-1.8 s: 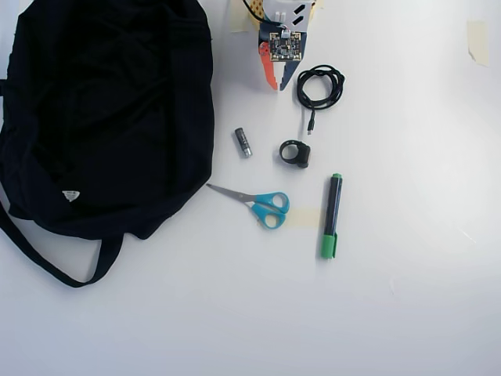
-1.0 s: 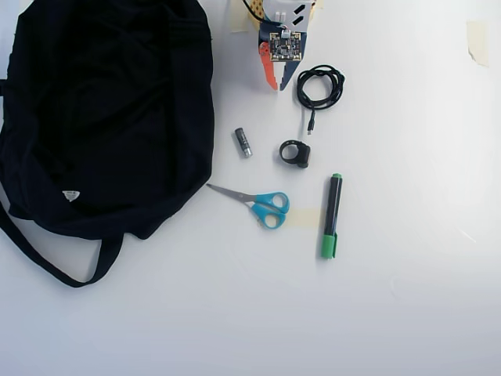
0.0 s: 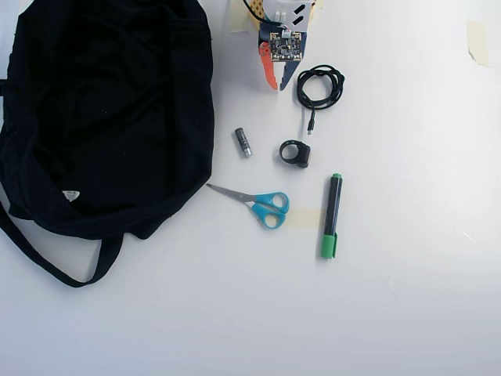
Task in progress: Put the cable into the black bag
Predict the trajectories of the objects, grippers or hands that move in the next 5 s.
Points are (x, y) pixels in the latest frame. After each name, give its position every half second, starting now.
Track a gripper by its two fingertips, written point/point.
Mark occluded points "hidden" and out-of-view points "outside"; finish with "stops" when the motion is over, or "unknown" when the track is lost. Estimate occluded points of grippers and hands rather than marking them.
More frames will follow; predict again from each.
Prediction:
gripper: (284, 91)/(284, 91) (284, 92)/(284, 92) (293, 113)/(293, 113) (313, 161)/(313, 161) (325, 211)/(325, 211) (308, 211)/(308, 211) (301, 198)/(301, 198) (301, 144)/(301, 144) (304, 118)/(304, 118) (304, 112)/(304, 112) (314, 111)/(308, 117)

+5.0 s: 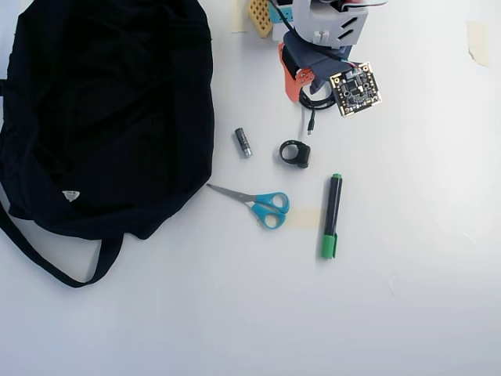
coiled black cable: (319, 91) (319, 91) (319, 91) (319, 91) (320, 91) (326, 93) (322, 96) (295, 101) (267, 105) (173, 81) (99, 63)
gripper: (314, 111)/(308, 117) (330, 106)/(312, 127) (324, 103)/(308, 124) (320, 100)/(306, 120) (320, 105)/(306, 124) (320, 105)/(318, 108) (324, 109)/(323, 110) (327, 104)/(326, 104) (253, 119)/(252, 119) (156, 86)/(155, 86) (89, 55)/(77, 43)

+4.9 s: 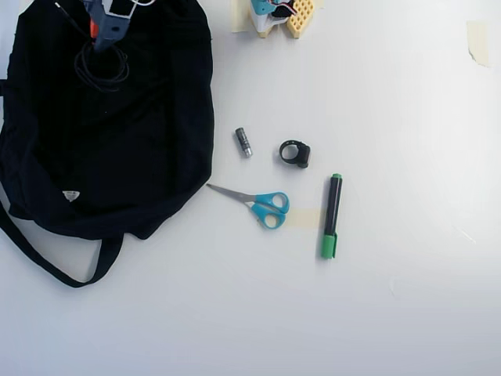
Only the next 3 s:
coiled black cable: (99, 62) (102, 66) (105, 70) stops
gripper: (93, 62)/(92, 60) (246, 115)/(246, 115) (301, 86)/(301, 86) (294, 90)/(294, 90) stops

